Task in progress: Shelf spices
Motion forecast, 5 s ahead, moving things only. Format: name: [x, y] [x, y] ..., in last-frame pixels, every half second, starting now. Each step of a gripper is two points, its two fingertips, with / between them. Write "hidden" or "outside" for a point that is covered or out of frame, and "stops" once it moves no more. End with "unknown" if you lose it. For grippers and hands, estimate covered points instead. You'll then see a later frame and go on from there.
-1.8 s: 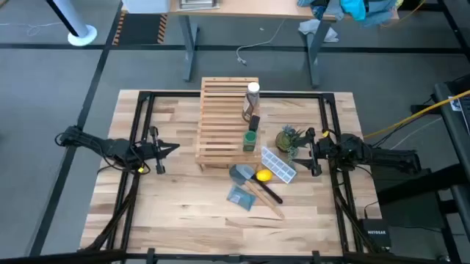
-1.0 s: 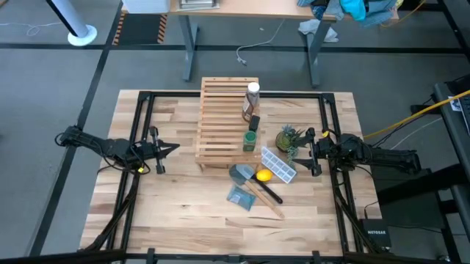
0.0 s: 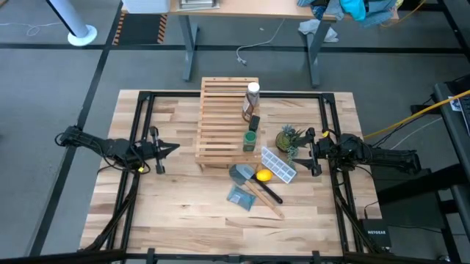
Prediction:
robot's left gripper: [180, 146]/[180, 146] [178, 142]/[178, 143] [178, 138]/[178, 138] [175, 129]/[176, 130] [181, 130]/[183, 136] [202, 129]/[205, 137] [229, 129]/[233, 137] [235, 135]/[238, 143] [236, 135]/[240, 147] [235, 131]/[241, 150] [245, 134]/[251, 153]

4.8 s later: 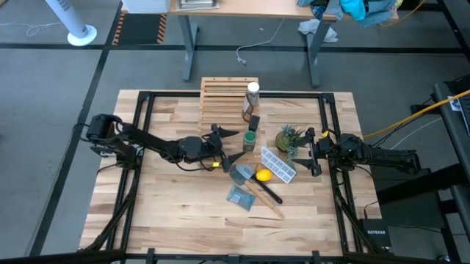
green-capped spice jar: [249, 142] [249, 142] [249, 141] [248, 141] [248, 140] [248, 139] [245, 136] [241, 132] stops
robot's left gripper: [240, 133]/[246, 153] [249, 136]/[255, 155] [250, 134]/[257, 153] [247, 132]/[256, 149] [243, 131]/[254, 147] [239, 132]/[251, 148] [233, 128]/[247, 144] [222, 127]/[239, 140] [217, 126]/[234, 138] [232, 130]/[246, 146] [235, 123]/[249, 138]

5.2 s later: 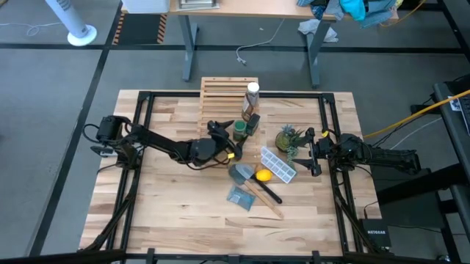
green-capped spice jar: [239, 131] [234, 127] [232, 125] [232, 132] [221, 152] [209, 174] [212, 193] [217, 195] [223, 191] stops
robot's left gripper: [234, 121]/[248, 135] [225, 120]/[241, 131] [228, 123]/[237, 130] [231, 128]/[238, 135] [220, 145]/[226, 154] [209, 174]/[214, 184] [212, 195]/[216, 204] [215, 195]/[219, 203] [224, 190]/[228, 198] [227, 187]/[231, 194] [223, 189]/[227, 198]

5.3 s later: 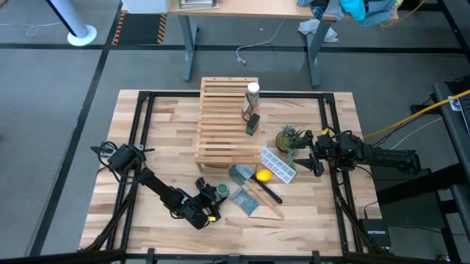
robot's left gripper: [223, 188]/[227, 197] [222, 188]/[226, 197] [221, 187]/[225, 197] [217, 188]/[221, 198] [216, 187]/[220, 198] [211, 181]/[215, 192] [213, 163]/[218, 174] [217, 154]/[223, 164] [222, 153]/[228, 162] [235, 142]/[241, 152] [236, 132]/[242, 140]
robot's right gripper: [292, 161]/[289, 147] [292, 161]/[289, 148] [293, 161]/[289, 148] [293, 161]/[289, 148] [292, 160]/[289, 147] [291, 147]/[291, 135] [287, 146]/[288, 132] [265, 140]/[268, 125] [260, 132]/[262, 118] [257, 133]/[258, 120] [257, 140]/[257, 126]

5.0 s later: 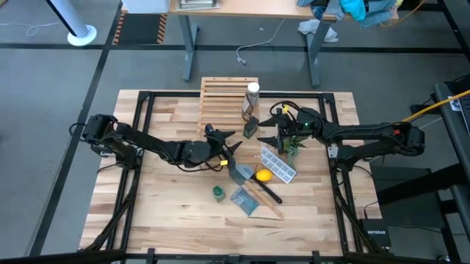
dark green spice tin: [251, 128] [247, 131] [246, 132] [246, 132] [246, 132] [245, 134] [245, 136] [244, 147] [247, 170] [250, 188] [250, 203]
robot's left gripper: [236, 132]/[242, 140] [235, 128]/[241, 137] [226, 133]/[233, 142] [227, 140]/[234, 150] [227, 140]/[233, 150] [227, 141]/[234, 150] [227, 141]/[234, 150] [219, 142]/[226, 151] [198, 156]/[206, 166] [194, 164]/[201, 174] [194, 164]/[201, 174]
robot's right gripper: [257, 140]/[257, 126] [253, 148]/[253, 135] [253, 147]/[254, 133] [258, 132]/[260, 118] [255, 133]/[255, 119] [247, 138]/[245, 124] [243, 143]/[241, 134] [241, 151]/[239, 145] [246, 174]/[244, 167] [253, 206]/[253, 199] [246, 219]/[246, 212]

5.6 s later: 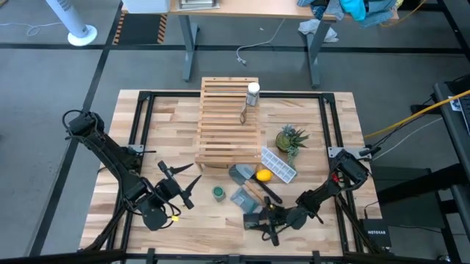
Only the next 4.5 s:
dark green spice tin: [251, 221] [250, 227] stops
robot's left gripper: [194, 164]/[201, 174] [194, 164]/[201, 174] [194, 164]/[201, 174] [194, 164]/[201, 174] [199, 168]/[205, 178] [210, 150]/[217, 159] [229, 128]/[236, 138] [241, 120]/[248, 128] [242, 105]/[250, 112] [242, 102]/[247, 107]
robot's right gripper: [249, 228]/[249, 222] [249, 232]/[249, 226] [250, 237]/[249, 222] [250, 240]/[248, 225] [254, 223]/[253, 207] [257, 192]/[260, 177] [253, 193]/[254, 178] [254, 194]/[255, 179] [255, 198]/[254, 184] [255, 199]/[254, 184]

